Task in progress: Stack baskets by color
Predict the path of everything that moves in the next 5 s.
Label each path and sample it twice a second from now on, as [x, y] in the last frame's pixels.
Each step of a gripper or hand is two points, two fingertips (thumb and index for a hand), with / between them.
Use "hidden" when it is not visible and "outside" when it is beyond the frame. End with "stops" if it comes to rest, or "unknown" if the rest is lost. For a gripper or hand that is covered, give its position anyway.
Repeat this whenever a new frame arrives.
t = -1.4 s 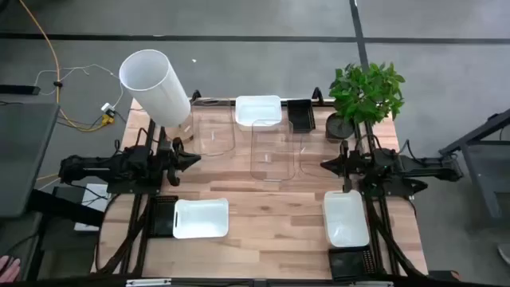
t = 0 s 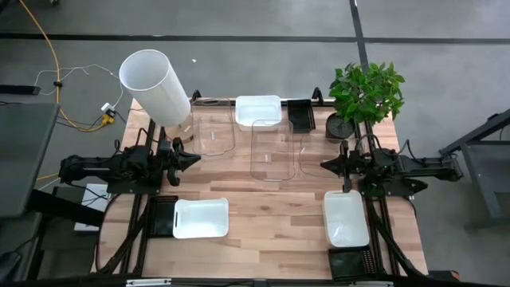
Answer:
robot's left gripper: [201, 158]/[201, 158] [201, 158]/[201, 158] [201, 158]/[201, 158] [201, 158]/[201, 158] [201, 158]/[201, 158] [201, 158]/[201, 158] [201, 158]/[201, 158] [199, 153]/[199, 153] [195, 147]/[195, 149] [209, 155]/[207, 168] [182, 190]/[183, 203]

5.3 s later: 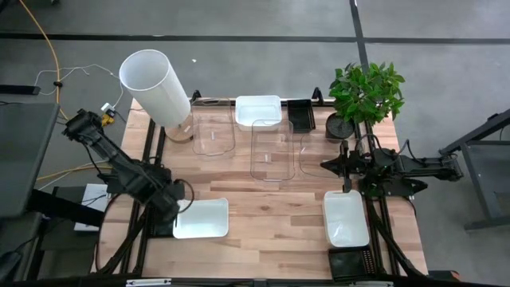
black slotted basket: [163, 217] [163, 217] [164, 215] [165, 210] [176, 203] [214, 202] [260, 218] [285, 237] [285, 221] [269, 181] [269, 168]
white plastic basket: [201, 218] [201, 218] [202, 218] [204, 218] [212, 218] [224, 218] stops
robot's left gripper: [171, 195]/[172, 208] [166, 192]/[166, 205] [167, 193]/[167, 203] [163, 193]/[163, 193] [169, 182]/[169, 182] [205, 169]/[205, 169] [267, 196]/[267, 196] [294, 228]/[294, 228] [269, 178]/[269, 178] [251, 167]/[251, 167] [250, 158]/[250, 158]
robot's right gripper: [320, 165]/[320, 165] [320, 165]/[320, 165] [320, 165]/[320, 165] [320, 165]/[320, 165] [320, 165]/[320, 165] [320, 165]/[320, 165] [320, 165]/[320, 165] [320, 165]/[320, 165] [319, 165]/[319, 165] [320, 165]/[320, 165] [333, 167]/[333, 167]

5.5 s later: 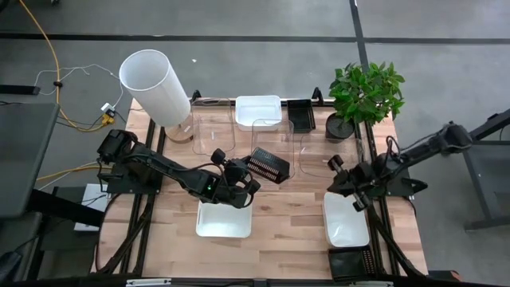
black slotted basket: [269, 165] [266, 162] [263, 159] [260, 156] [260, 156] [258, 157] [256, 158] [257, 152] [259, 152] [262, 152] [266, 152]
robot's left gripper: [250, 156]/[250, 156] [250, 156]/[250, 156] [248, 152]/[248, 152] [240, 149]/[240, 149] [239, 149]/[239, 149] [240, 149]/[240, 149] [238, 147]/[238, 147] [236, 145]/[236, 145] [239, 148]/[239, 148] [241, 150]/[241, 150] [245, 150]/[250, 155]
robot's right gripper: [327, 189]/[327, 189] [297, 202]/[297, 202] [283, 193]/[283, 193] [295, 176]/[295, 176] [289, 173]/[294, 168] [281, 163]/[294, 155] [274, 176]/[286, 165] [274, 177]/[286, 167] [274, 161]/[286, 153] [280, 156]/[281, 155] [285, 151]/[285, 150]

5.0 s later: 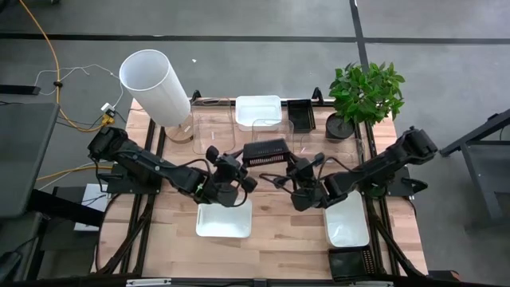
black slotted basket: [266, 152] [273, 153] [302, 222] [337, 254] [349, 261] stops
robot's left gripper: [245, 150]/[250, 155] [239, 174]/[245, 185] [225, 187]/[230, 199] [225, 186]/[230, 199] [225, 186]/[230, 199] [226, 187]/[230, 199] [226, 187]/[230, 199] [226, 187]/[230, 199] [226, 187]/[230, 199] [228, 194]/[231, 206] [221, 192]/[222, 205]
robot's right gripper: [285, 151]/[285, 150] [291, 150]/[291, 150] [309, 209]/[309, 209] [360, 241]/[360, 241] [369, 252]/[369, 252] [376, 256]/[376, 256] [375, 256]/[375, 256] [371, 255]/[372, 254] [368, 259]/[379, 252] [328, 242]/[334, 230] [315, 212]/[318, 200]

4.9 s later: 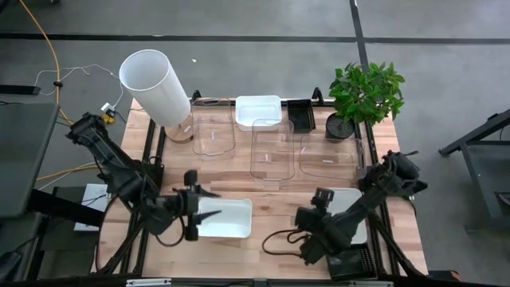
white plastic basket: [224, 218] [224, 218] [224, 218] [224, 218] [225, 216] [231, 194] [245, 143] [258, 101] [264, 97] [261, 102] [258, 108]
human hand: outside outside outside outside outside outside outside [212, 274]/[205, 263] [223, 254]/[217, 238] stops
robot's left gripper: [221, 197]/[222, 210] [234, 193]/[233, 205] [232, 198]/[230, 209] [226, 193]/[226, 203] [224, 193]/[224, 203] [224, 191]/[224, 191] [239, 113]/[239, 113] [251, 81]/[251, 81] [256, 79]/[256, 79] [253, 84]/[253, 84] [254, 95]/[254, 95]
robot's right gripper: [310, 214]/[313, 201] [294, 207]/[297, 195] [285, 206]/[286, 193] [283, 201]/[285, 188] stops

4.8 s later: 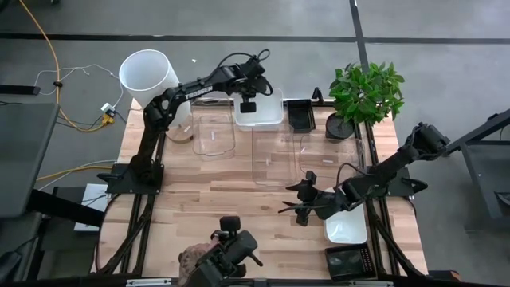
human hand: [223, 252]/[217, 238] [223, 253]/[217, 236] [223, 256]/[217, 237] [223, 268]/[216, 251] [223, 280]/[215, 266] [222, 285]/[215, 274] [223, 285]/[216, 274] [225, 285]/[218, 277] stops
robot's left gripper: [253, 92]/[253, 92] [254, 96]/[254, 96] [254, 89]/[254, 95] [246, 94]/[247, 103] [249, 115]/[249, 122] [250, 123]/[250, 131] [249, 120]/[248, 128] [252, 123]/[251, 127] stops

